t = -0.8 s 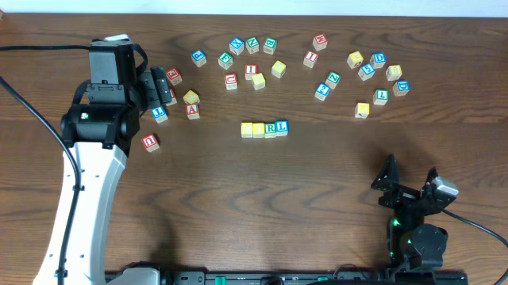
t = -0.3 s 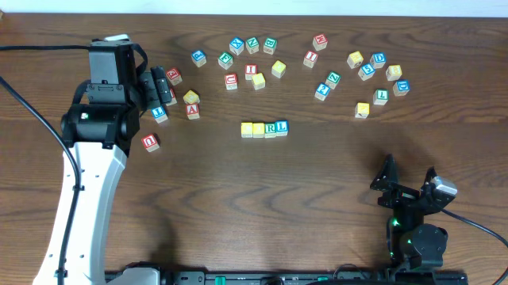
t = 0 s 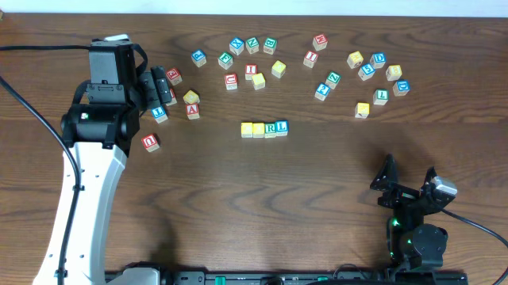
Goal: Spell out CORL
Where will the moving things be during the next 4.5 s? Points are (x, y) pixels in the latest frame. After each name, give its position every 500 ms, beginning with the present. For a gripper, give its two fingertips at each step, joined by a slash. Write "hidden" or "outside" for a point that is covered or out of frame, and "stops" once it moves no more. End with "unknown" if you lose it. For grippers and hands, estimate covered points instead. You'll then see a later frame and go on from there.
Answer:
robot's left gripper: (110, 86)/(155, 78) (109, 88)/(154, 80) (89, 134)/(136, 120) (106, 174)/(148, 161) (103, 170)/(146, 157) (108, 169)/(150, 158) stops

